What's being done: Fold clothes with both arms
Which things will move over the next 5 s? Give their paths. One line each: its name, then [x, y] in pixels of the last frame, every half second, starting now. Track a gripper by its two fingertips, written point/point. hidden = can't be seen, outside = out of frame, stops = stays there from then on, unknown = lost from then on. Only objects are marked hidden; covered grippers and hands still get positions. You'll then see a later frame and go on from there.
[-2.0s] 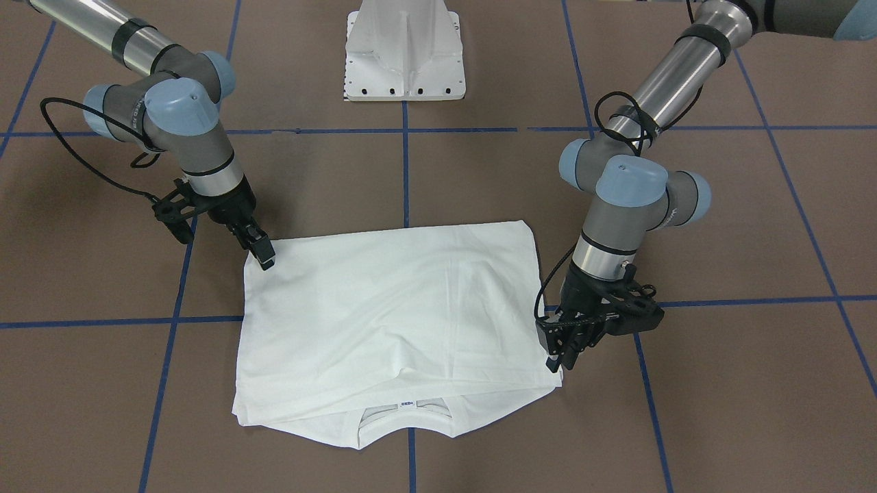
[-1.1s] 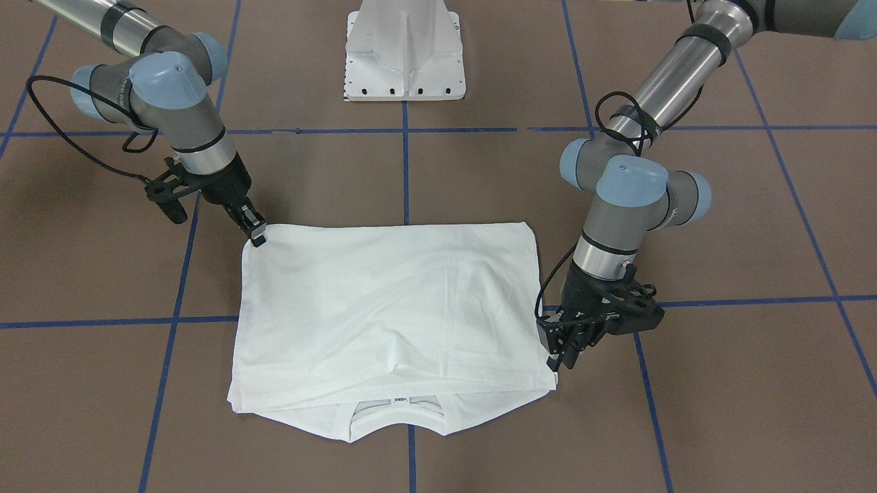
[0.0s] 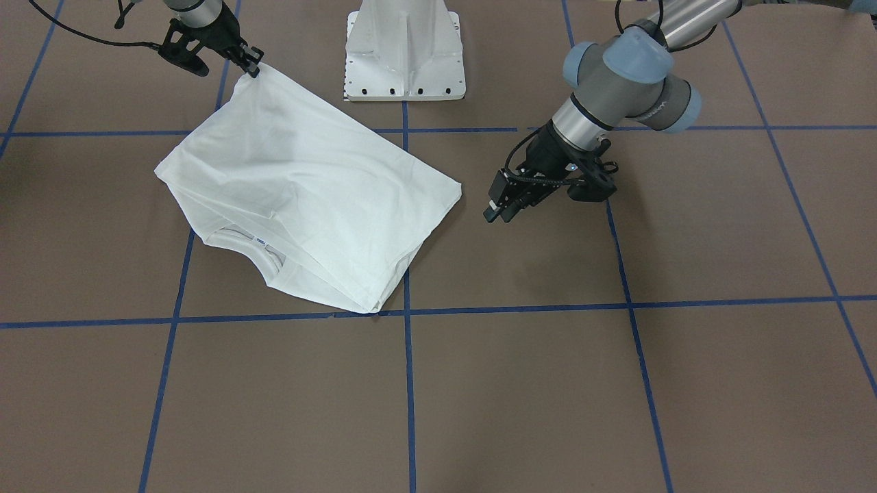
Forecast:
white T-shirt: [310, 197] [310, 197] [310, 197] [312, 199] [329, 213] [346, 228] [362, 245] [374, 270] [384, 289] stops
robot's left gripper: [503, 223]/[488, 223] [478, 175]/[453, 179] [466, 171]/[441, 176] [462, 179]/[442, 183] [453, 190]/[449, 191] [472, 221]/[472, 221] [489, 319]/[488, 319] [480, 378]/[479, 378] [483, 402]/[482, 402] [495, 396]/[468, 398] [495, 384]/[465, 386]
robot's right gripper: [256, 76]/[254, 75] [266, 72]/[247, 63] [278, 114]/[248, 99] [279, 123]/[250, 107] [279, 122]/[250, 106] [280, 122]/[250, 106] [280, 123]/[251, 108] [285, 131]/[256, 116] [298, 141]/[270, 127] [306, 154]/[278, 139] [318, 172]/[289, 156]

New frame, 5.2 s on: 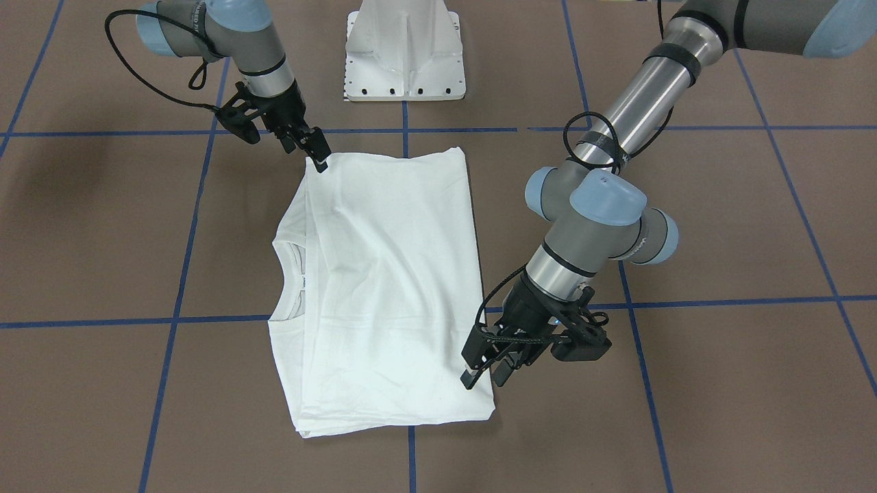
robot's left gripper: [495, 383]/[466, 385] [498, 381]/[470, 383] [500, 378]/[472, 379] [506, 373]/[478, 374] [511, 371]/[484, 372] [520, 363]/[494, 363] [517, 343]/[491, 342] [506, 256]/[487, 257] [479, 177]/[464, 183] [464, 151]/[449, 158] [455, 152]/[450, 155]
robot's right gripper: [322, 171]/[293, 153] [326, 168]/[301, 148] [325, 172]/[306, 151] [326, 173]/[308, 152] [327, 172]/[315, 159] [323, 169]/[322, 168] [325, 165]/[324, 164] stops

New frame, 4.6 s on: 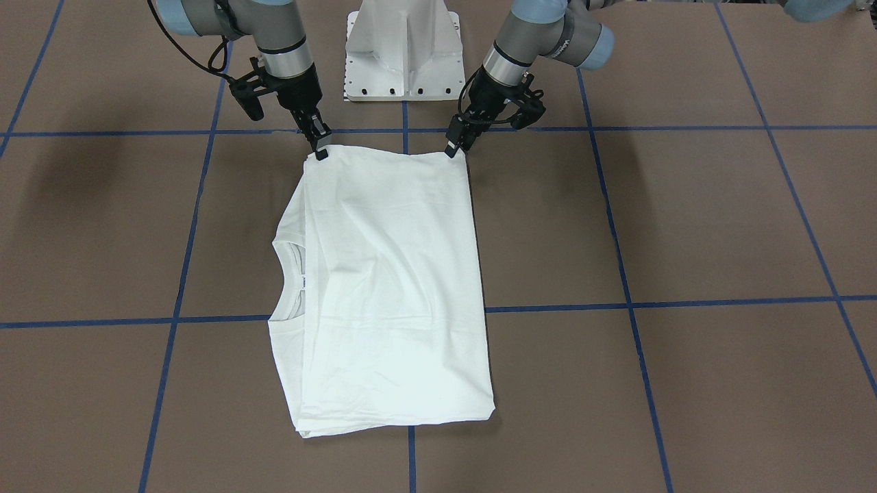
white T-shirt: [385, 292] [385, 292] [383, 285] [377, 260] [371, 235] [366, 230] [364, 253] [361, 276] [359, 288] stops
robot's left gripper: [462, 150]/[448, 157] [453, 153]/[451, 154] [452, 149]/[452, 150] [444, 99]/[444, 99] [439, 68]/[438, 68] [440, 163]/[440, 163] [442, 255]/[441, 256] [439, 309]/[438, 309] [457, 346]/[446, 351] [504, 369]/[480, 377] [613, 351]/[585, 349]
robot's right gripper: [323, 159]/[322, 158] [323, 159]/[322, 158] [324, 153]/[323, 152] [325, 98]/[323, 97] [308, 86]/[307, 85] [306, 158]/[305, 157] [290, 215]/[289, 214] [291, 269]/[290, 268] [287, 332]/[273, 317] [219, 375]/[182, 343] [118, 346]/[71, 326]

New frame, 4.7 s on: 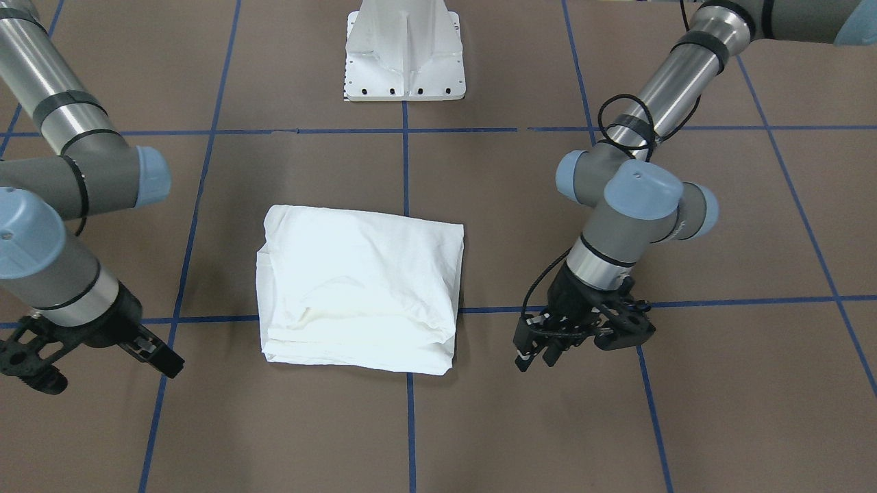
robot's left gripper: [544, 364]/[518, 369] [691, 342]/[662, 337] outside/[839, 299] outside outside outside outside outside outside outside outside
robot's right gripper: [178, 371]/[136, 343] [54, 314]/[2, 301] outside outside outside outside outside outside outside outside outside

